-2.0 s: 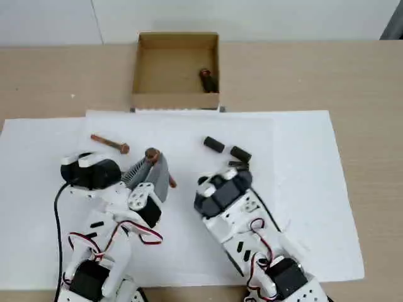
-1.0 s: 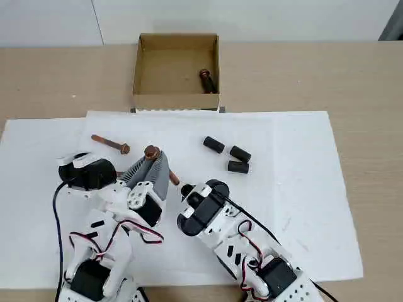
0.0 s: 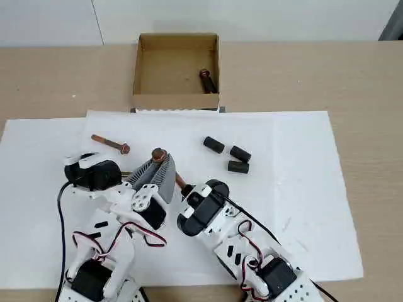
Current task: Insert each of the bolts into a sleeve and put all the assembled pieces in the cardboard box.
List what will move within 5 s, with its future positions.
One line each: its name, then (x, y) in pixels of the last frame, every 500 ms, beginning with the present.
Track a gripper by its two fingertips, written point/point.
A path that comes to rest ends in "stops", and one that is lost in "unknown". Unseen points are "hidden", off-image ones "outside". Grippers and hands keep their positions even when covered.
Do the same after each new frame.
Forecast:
copper flange bolt: (171, 171) (176, 173) (178, 176) (191, 193) (193, 196) (195, 198) (198, 198) hidden hidden (252, 148) (234, 103)
black sleeve: (191, 194) (191, 194) (191, 194) (191, 194) (192, 194) (193, 195) (194, 195) hidden hidden (251, 148) (234, 103)
left gripper: (158, 157)/(169, 154) (163, 159)/(175, 156) (164, 162)/(176, 159) (179, 179)/(191, 180) (180, 179)/(195, 184) (173, 175)/(193, 181) (161, 167)/(187, 173) (137, 168)/(152, 170) (123, 169)/(131, 169) stops
right gripper: (186, 199)/(197, 191) (186, 199)/(197, 191) (186, 199)/(197, 191) (187, 199)/(198, 191) (187, 199)/(198, 191) (187, 199)/(198, 191) (188, 199)/(199, 191) (222, 186)/(234, 180) (244, 171)/(257, 168) (243, 150)/(257, 147) (227, 107)/(241, 103)

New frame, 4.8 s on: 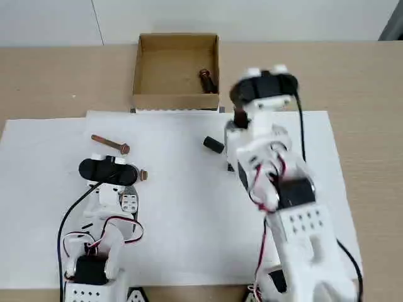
copper flange bolt: (241, 118) (223, 81) (207, 79) hidden hidden hidden hidden hidden hidden (200, 82) (200, 82)
black sleeve: (241, 118) (222, 79) (207, 78) hidden hidden hidden hidden hidden hidden (200, 79) (200, 79)
right gripper: (234, 122)/(248, 119) (217, 84)/(229, 80) (202, 83)/(214, 77) (197, 84)/(209, 78) (192, 85)/(205, 78) (188, 86)/(200, 78) (194, 87)/(207, 78) (202, 106)/(215, 96) (212, 138)/(224, 127) (227, 167)/(236, 151) (232, 175)/(239, 157)

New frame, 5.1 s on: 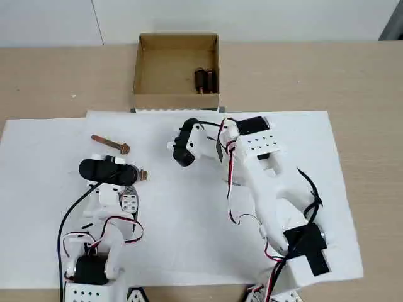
black sleeve: hidden (238, 167) (235, 169) hidden hidden (262, 182) (291, 181) (309, 173) (321, 174) (328, 173) (328, 172)
left gripper: (123, 169)/(132, 169) (123, 169)/(132, 169) (123, 169)/(132, 169) (123, 169)/(132, 169) (124, 169)/(132, 169) (123, 170)/(132, 170) (118, 165)/(127, 166) (113, 158)/(122, 163) (118, 161)/(124, 177) (121, 165)/(124, 184) (124, 165)/(126, 184)
right gripper: (233, 176)/(239, 158) (235, 176)/(240, 158) (233, 173)/(238, 161) (227, 166)/(234, 155) (233, 167)/(242, 157) (257, 187)/(269, 181) (285, 183)/(298, 183) (302, 174)/(316, 177) (314, 175)/(327, 179) (320, 173)/(333, 178) (321, 172)/(334, 177)

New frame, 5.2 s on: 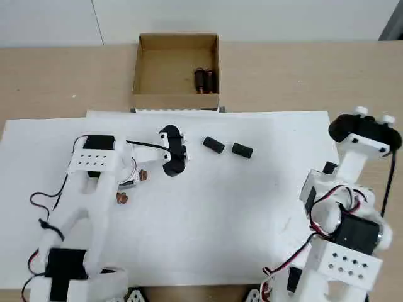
copper flange bolt: (126, 174) (126, 174) (126, 172) hidden hidden hidden (144, 172) (155, 170) (166, 168) (177, 165) (179, 169)
black sleeve: (328, 172) (328, 172) (328, 172) (330, 176) (332, 181) hidden hidden hidden hidden (195, 186) (194, 185)
left gripper: (126, 164)/(127, 182) (128, 166)/(129, 181) (130, 169)/(130, 176) (136, 158)/(140, 165) (141, 150)/(148, 156) (139, 155)/(148, 156) (137, 160)/(148, 157) (146, 158)/(158, 155) (155, 156)/(167, 154) (164, 155)/(177, 152) (167, 157)/(180, 155)
right gripper: (321, 172)/(334, 177) (321, 172)/(334, 177) (321, 172)/(334, 177) (322, 174)/(336, 178) (317, 177)/(331, 179) (280, 175)/(294, 174) (244, 174)/(258, 170) (226, 179)/(239, 174) (208, 185)/(220, 178) (190, 191)/(201, 182) (189, 190)/(200, 181)

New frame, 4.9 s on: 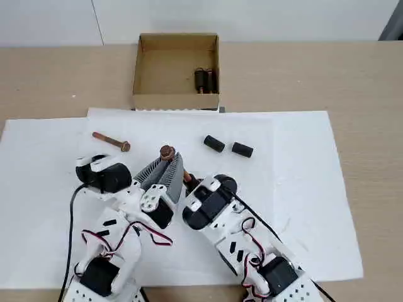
copper flange bolt: (178, 167) (184, 176) (189, 183) (191, 184) (196, 187) (207, 183) (233, 177) hidden (222, 100) (212, 99) (195, 96)
black sleeve: (195, 185) (192, 184) (190, 183) (191, 183) (195, 185) (206, 181) (233, 176) hidden (222, 99) hidden hidden
left gripper: (166, 155)/(179, 153) (171, 164)/(184, 162) (176, 172)/(189, 172) (174, 172)/(195, 182) (164, 164)/(189, 171) (143, 153)/(151, 154) (128, 162)/(137, 162) (123, 166)/(132, 166) stops
right gripper: (190, 190)/(201, 181) (187, 189)/(198, 180) (186, 188)/(196, 179) (186, 188)/(197, 179) (190, 189)/(201, 179) (200, 184)/(212, 176) (226, 178)/(239, 172) (235, 162)/(248, 157) (223, 122)/(236, 118) (207, 102)/(219, 96) (192, 101)/(202, 93)

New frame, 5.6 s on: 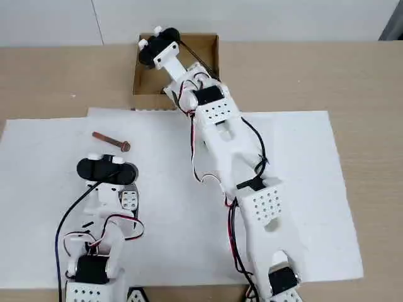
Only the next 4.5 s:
black sleeve: (214, 143) (214, 143) (214, 143) (214, 143) (214, 143) (213, 143) hidden hidden (266, 182) (279, 189)
left gripper: (123, 167)/(132, 167) (123, 167)/(132, 167) (123, 167)/(132, 167) (123, 167)/(132, 167) (123, 167)/(132, 167) (123, 167)/(132, 167) (123, 167)/(132, 167) (121, 163)/(129, 164) (117, 159)/(126, 160) (113, 151)/(123, 155)
right gripper: (174, 99)/(183, 89) (186, 110)/(196, 99) (197, 120)/(209, 109) (204, 139)/(217, 125) (207, 150)/(220, 136) (209, 148)/(218, 138) (202, 121)/(211, 111) (225, 144)/(235, 135) (255, 180)/(267, 173) (273, 193)/(286, 188)

